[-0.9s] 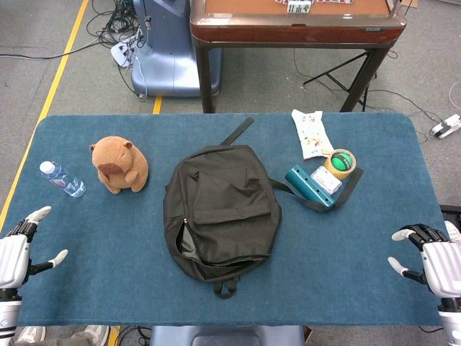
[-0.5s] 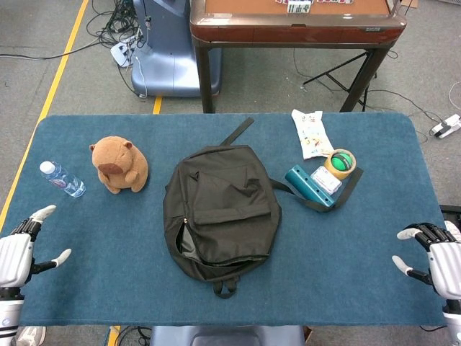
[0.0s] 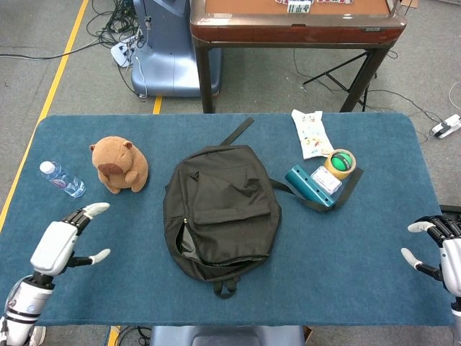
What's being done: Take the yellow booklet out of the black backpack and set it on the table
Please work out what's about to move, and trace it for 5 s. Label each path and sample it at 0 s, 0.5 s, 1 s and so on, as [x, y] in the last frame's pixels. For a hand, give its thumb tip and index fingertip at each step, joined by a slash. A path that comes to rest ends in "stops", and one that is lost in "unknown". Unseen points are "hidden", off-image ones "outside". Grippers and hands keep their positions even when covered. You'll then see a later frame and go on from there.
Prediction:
left robot hand: [109, 250]/[109, 205] [177, 266]/[196, 223] [212, 267]/[236, 227] [237, 265]/[261, 228] [243, 256]/[259, 224] [227, 225]/[235, 208] [230, 194]/[234, 176] [232, 189]/[235, 171] [230, 189]/[234, 170] [228, 189]/[231, 171] [227, 190]/[229, 171]
right robot hand: [402, 249]/[408, 228] [400, 249]/[406, 228] [403, 249]/[409, 229] [407, 249]/[413, 228] [411, 249]/[417, 229] [383, 254]/[386, 233] [309, 270]/[304, 251] [266, 268]/[260, 252] [249, 262]/[242, 247] [249, 259]/[242, 244] [245, 258]/[237, 240]

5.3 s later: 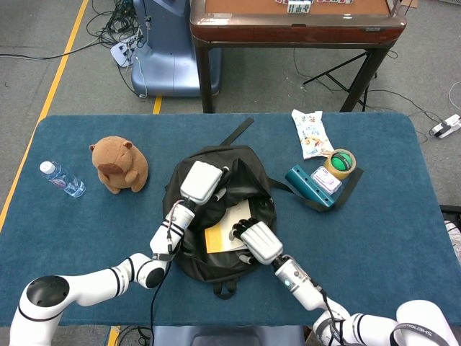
yellow booklet: [228, 224] [228, 224] [226, 221] [228, 217] [231, 217] [248, 222] [284, 221] [318, 214] [312, 225] [290, 219] [286, 217]
left robot hand: [225, 190]/[228, 171] [225, 190]/[228, 171] [222, 188]/[225, 170] [220, 186]/[222, 166] [218, 184]/[220, 164] [219, 189]/[220, 168] [217, 206]/[224, 179] [206, 225]/[223, 186] [182, 212]/[193, 169] [157, 207]/[164, 163] [127, 208]/[127, 165]
right robot hand: [240, 257]/[232, 238] [236, 254]/[228, 235] [231, 245]/[225, 233] [230, 236]/[225, 229] [235, 229]/[231, 225] [259, 224]/[253, 217] [302, 215]/[295, 203] [338, 207]/[331, 190] [329, 214]/[320, 196] [301, 204]/[295, 162] [326, 202]/[327, 153]

